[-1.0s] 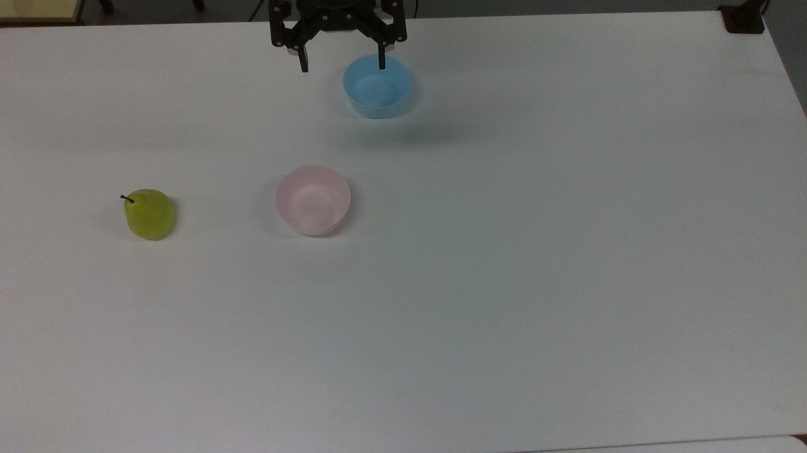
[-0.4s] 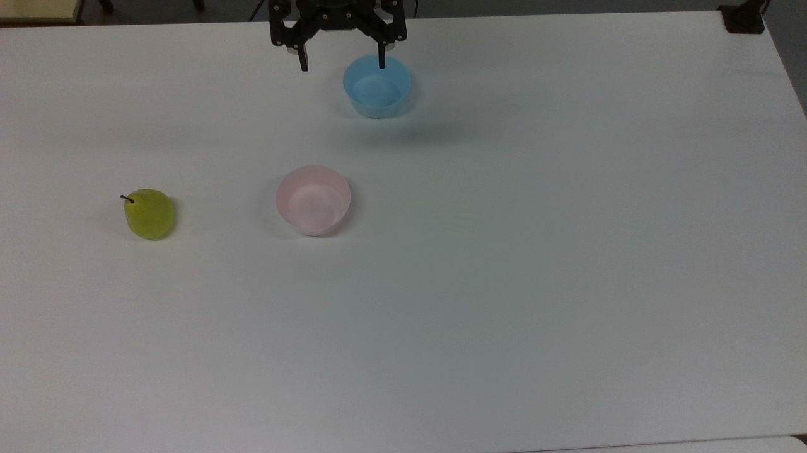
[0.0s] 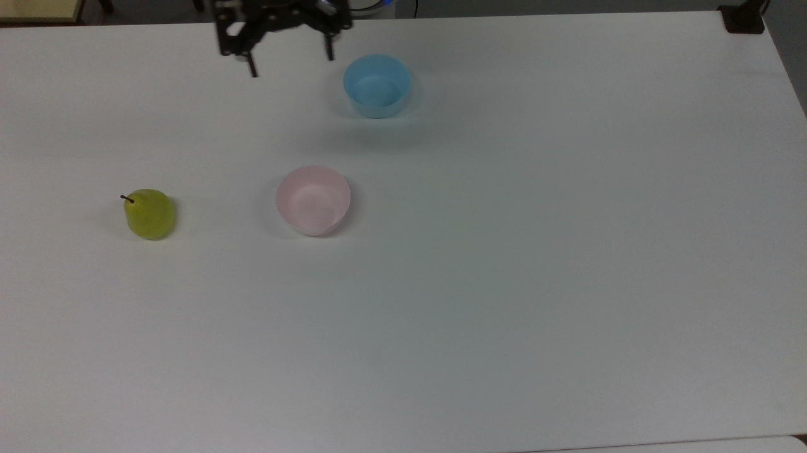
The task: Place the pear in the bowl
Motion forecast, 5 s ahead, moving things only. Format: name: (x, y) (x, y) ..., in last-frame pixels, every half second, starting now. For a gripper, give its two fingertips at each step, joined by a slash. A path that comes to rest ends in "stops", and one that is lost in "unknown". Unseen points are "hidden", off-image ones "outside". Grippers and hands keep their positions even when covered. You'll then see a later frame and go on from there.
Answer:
green pear: (150, 214) (150, 214) (150, 214) (151, 214) (149, 213) (142, 183) (175, 130) (249, 98) (306, 102) (325, 132) (324, 179)
gripper: (260, 73)/(329, 58) (112, 128)/(180, 122) (122, 203)/(183, 198) (128, 217)/(173, 212) (129, 217)/(163, 214) (119, 187)/(155, 185) (148, 133)/(188, 128) (226, 96)/(267, 90) (294, 95)/(333, 86) (306, 135)/(343, 128) (305, 183)/(340, 177)

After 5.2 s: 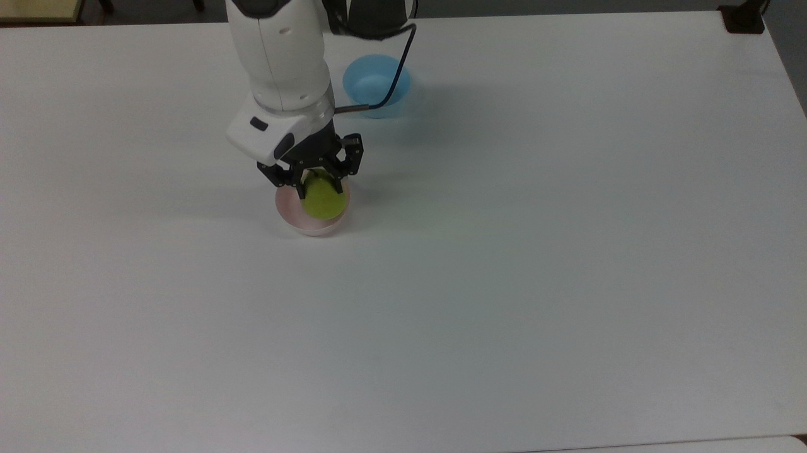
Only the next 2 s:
green pear: (323, 195) (313, 203) (305, 204) stops
gripper: (305, 197)/(338, 191) (295, 206)/(327, 201) (276, 204)/(326, 198) (266, 171)/(327, 163) (254, 61)/(324, 57)

